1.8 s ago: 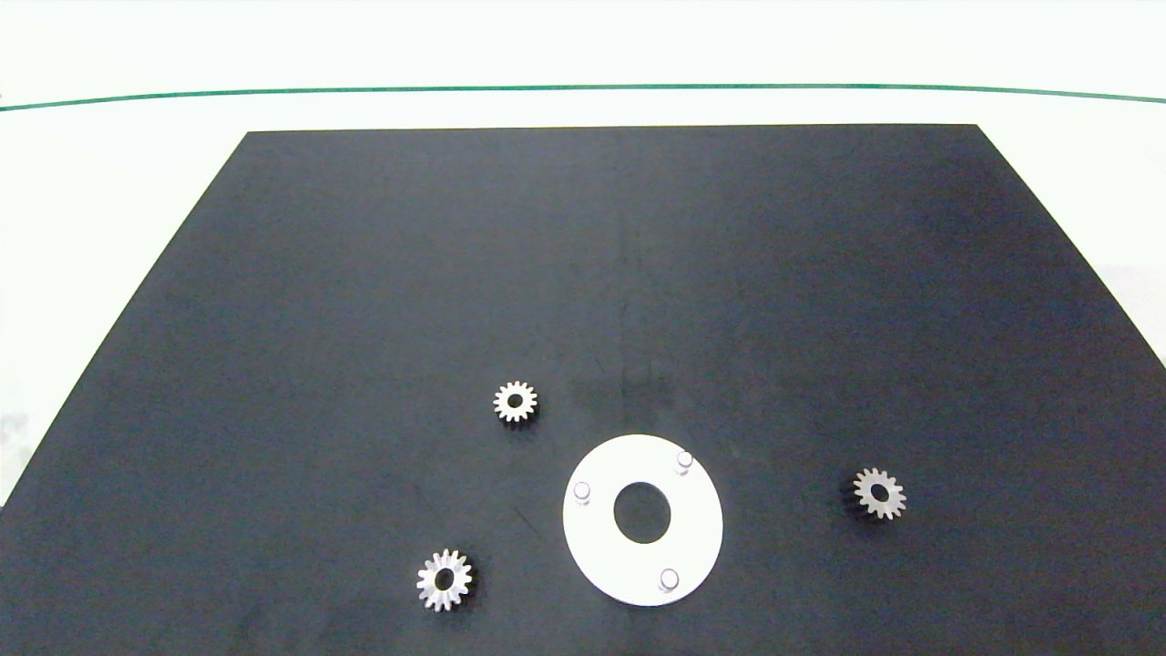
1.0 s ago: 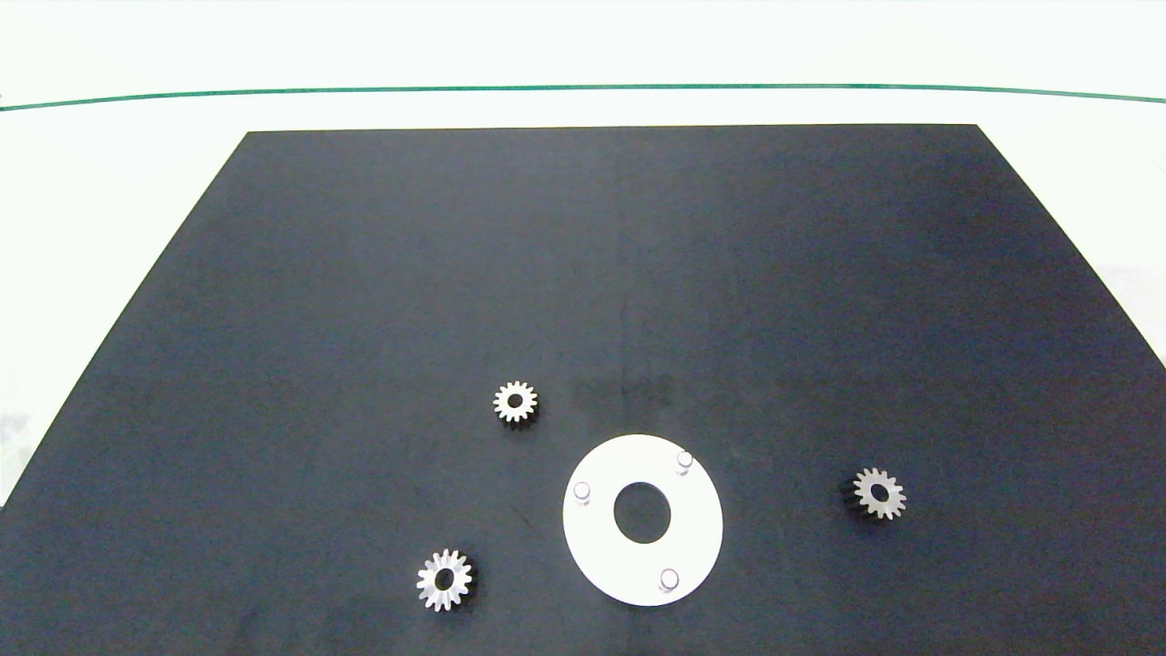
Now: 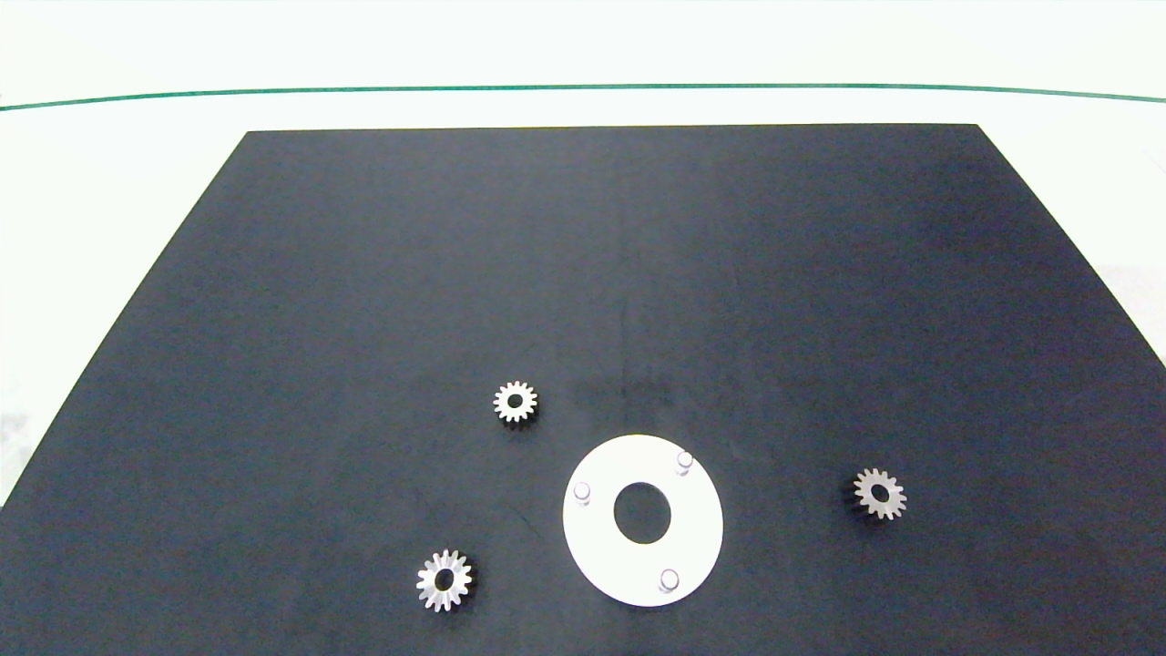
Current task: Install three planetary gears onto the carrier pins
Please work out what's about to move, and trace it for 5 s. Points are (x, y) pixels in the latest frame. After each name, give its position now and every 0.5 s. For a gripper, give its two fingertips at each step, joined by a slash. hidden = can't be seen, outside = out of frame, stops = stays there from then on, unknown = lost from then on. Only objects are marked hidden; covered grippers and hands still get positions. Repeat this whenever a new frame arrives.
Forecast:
left gripper: outside outside (251, 506)/(319, 650) (327, 514)/(389, 653) (398, 521)/(454, 654) (420, 524)/(477, 653) (435, 527)/(494, 648) (444, 530)/(498, 644) (460, 538)/(503, 631) (461, 542)/(496, 617) (460, 546)/(489, 610)

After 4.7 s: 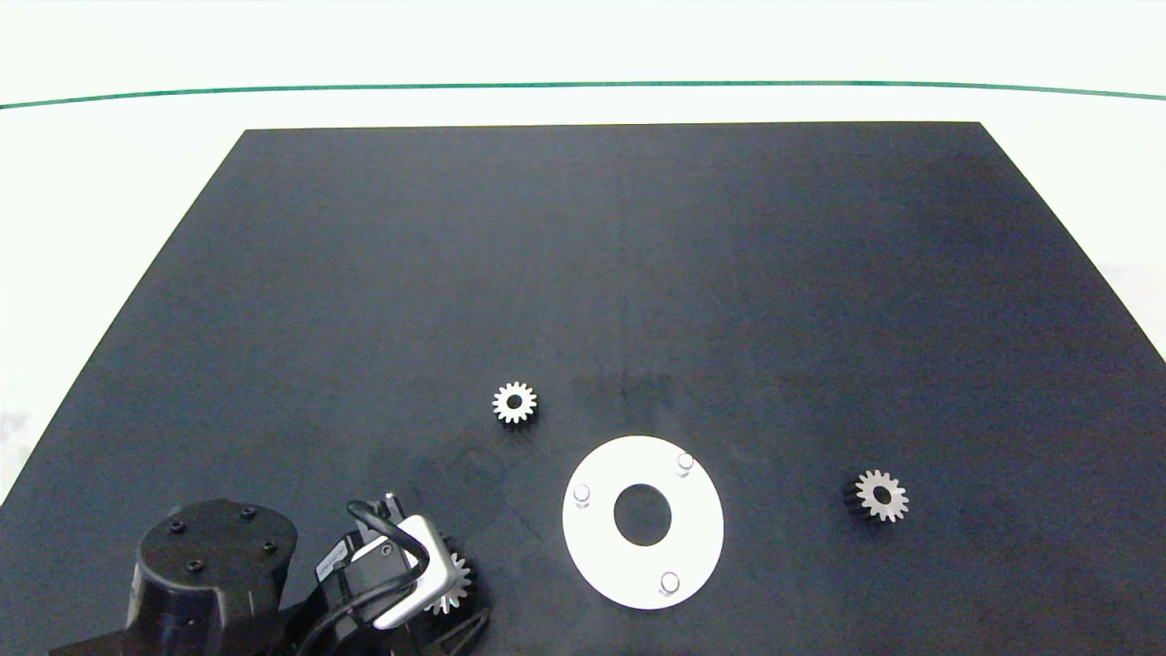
left gripper: (459, 543)/(490, 610) (461, 548)/(488, 609) (463, 553)/(486, 608) (468, 554)/(490, 605) (488, 564)/(513, 615) (516, 585)/(541, 638) (567, 550)/(590, 609) (652, 572)/(672, 634) (706, 573)/(722, 634) (716, 568)/(732, 625) (710, 557)/(729, 613)

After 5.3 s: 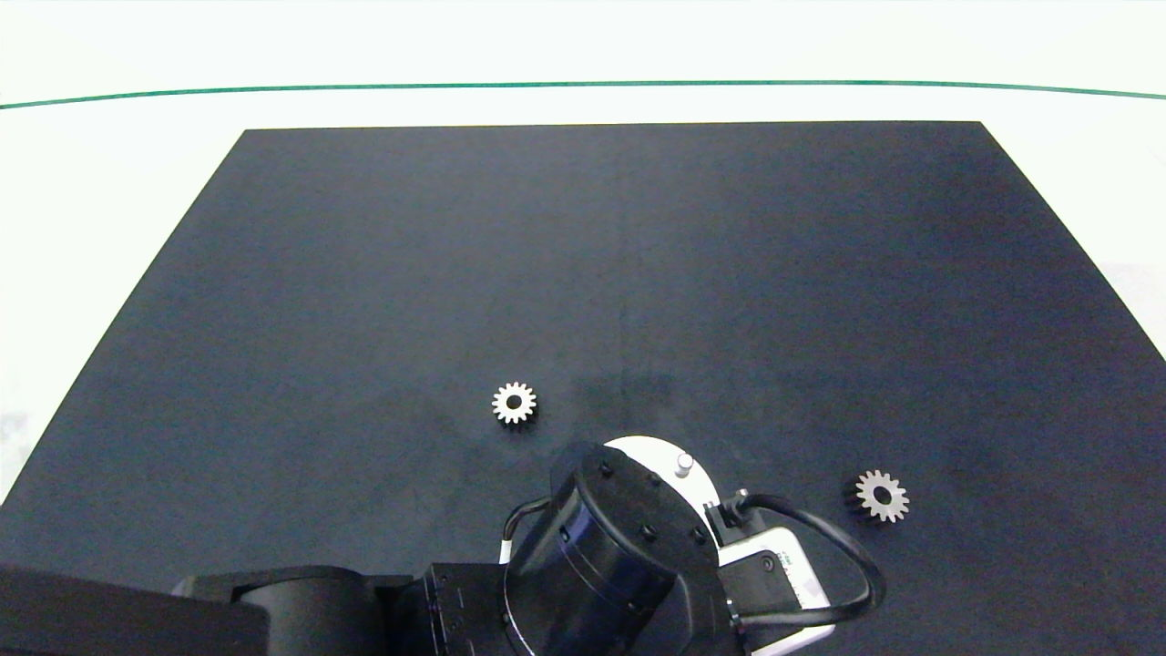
left gripper: (707, 556)/(725, 612) (692, 551)/(710, 605) (686, 552)/(705, 606) (681, 553)/(701, 606) (678, 548)/(698, 601) (670, 537)/(704, 618) (601, 475)/(668, 565) (515, 378)/(588, 444) (496, 369)/(570, 428) (501, 383)/(571, 443) (501, 386)/(569, 445)

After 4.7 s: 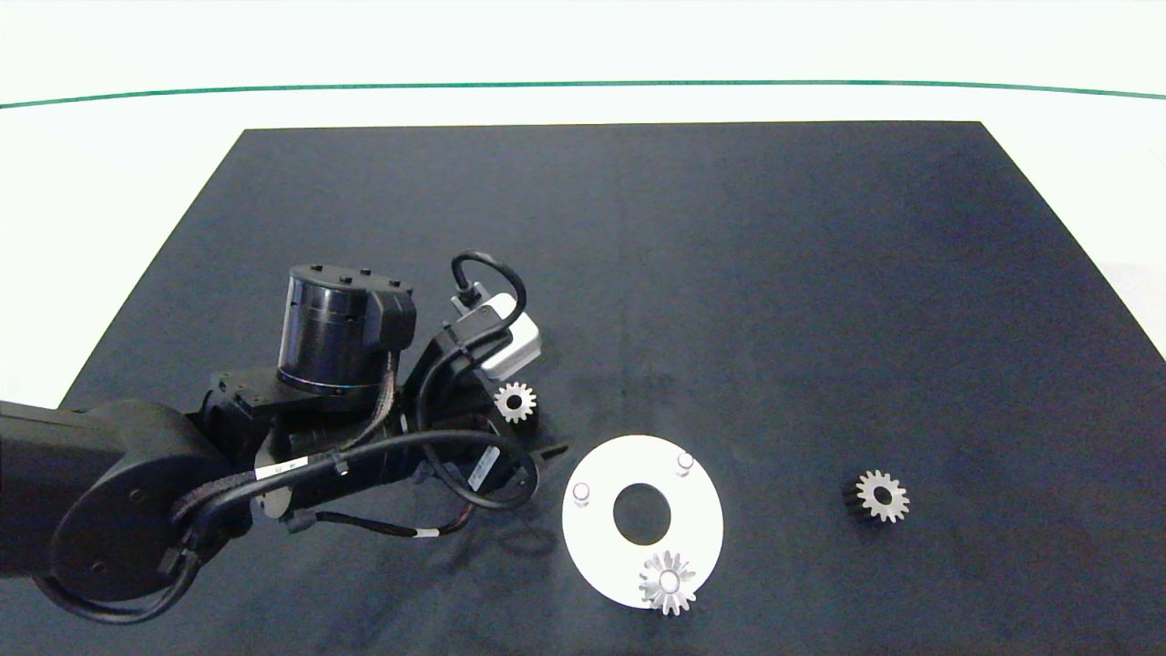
small silver gear: (516, 403) (516, 403) (516, 403) (516, 403) (516, 403) (516, 403) (516, 403) (518, 405) (519, 406) (517, 412) (544, 440)
left gripper: (501, 384)/(570, 445) (501, 386)/(568, 446) (501, 388)/(567, 447) (501, 390)/(564, 448) (505, 391)/(559, 441) (509, 391)/(553, 434) (513, 392)/(548, 428) (517, 394)/(549, 427) (521, 395)/(550, 426) (517, 398)/(546, 430) (549, 421)/(581, 458)

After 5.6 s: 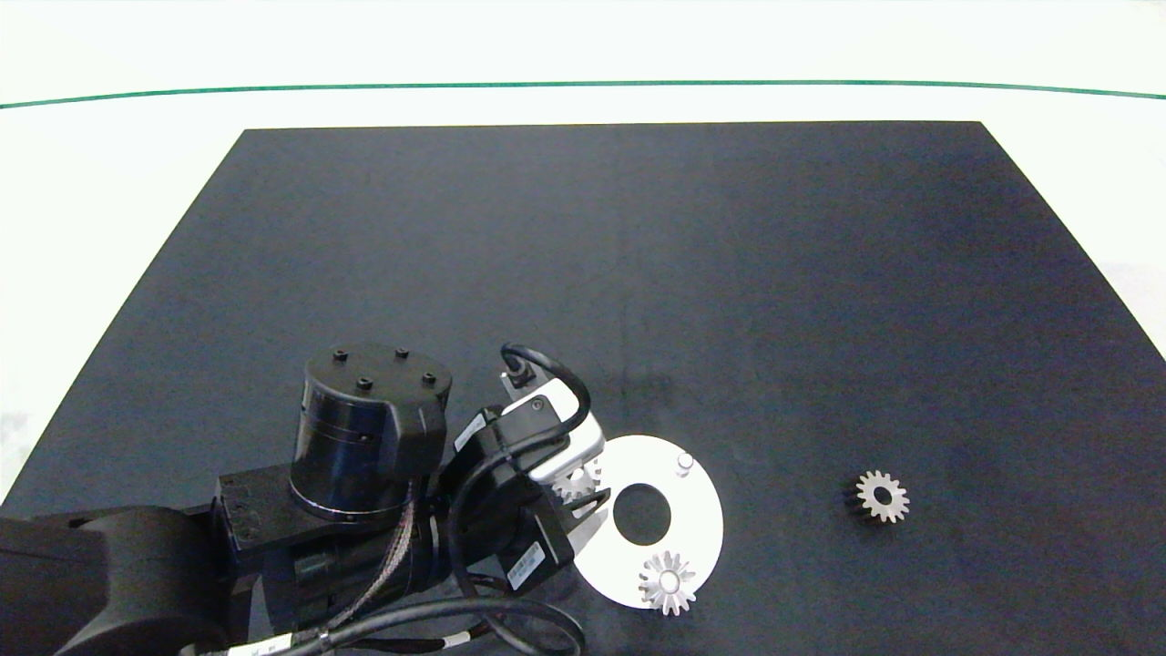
left gripper: (579, 454)/(610, 492) (583, 464)/(612, 502) (586, 467)/(615, 504) (588, 468)/(618, 504) (588, 466)/(617, 503) (583, 462)/(620, 508) (551, 445)/(613, 515) (387, 403)/(476, 477) (128, 457)/(235, 572) outside outside
right gripper: outside outside outside outside outside outside outside outside (1153, 521)/(1066, 614) (1040, 472)/(948, 538) (966, 469)/(877, 527)

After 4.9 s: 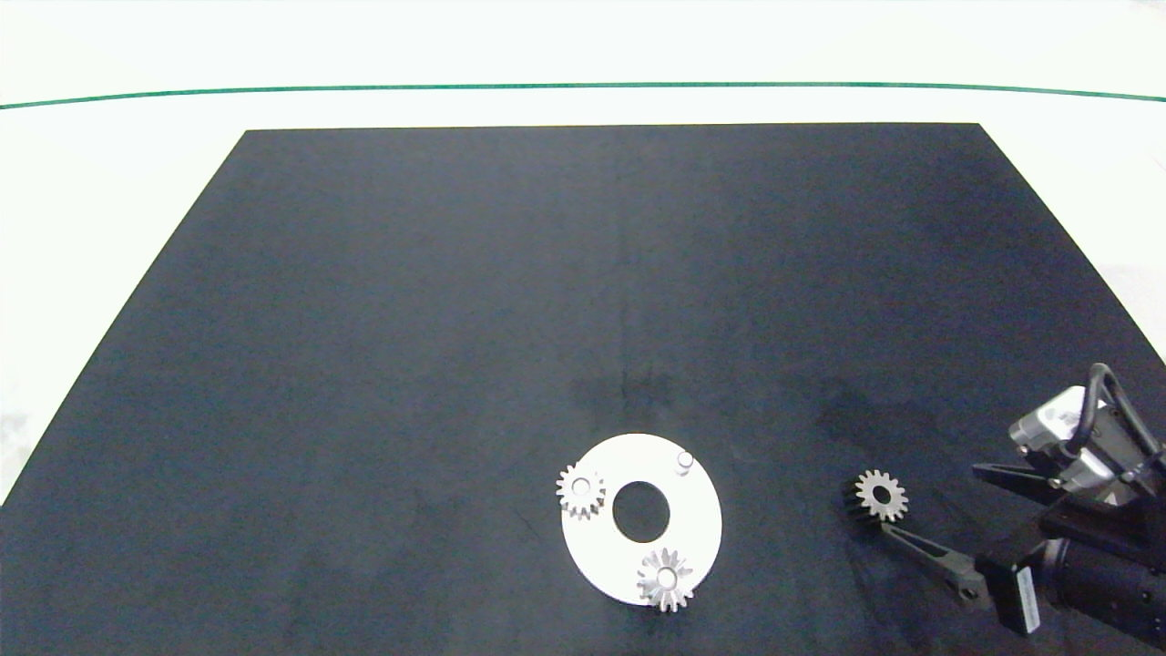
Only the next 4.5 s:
right gripper: (971, 468)/(882, 527) (933, 473)/(848, 528) (909, 472)/(833, 519) (899, 474)/(834, 513) (890, 474)/(837, 506) (880, 478)/(841, 504) (876, 479)/(842, 503) (876, 479)/(842, 502) (871, 473)/(838, 495) (879, 469)/(847, 498)

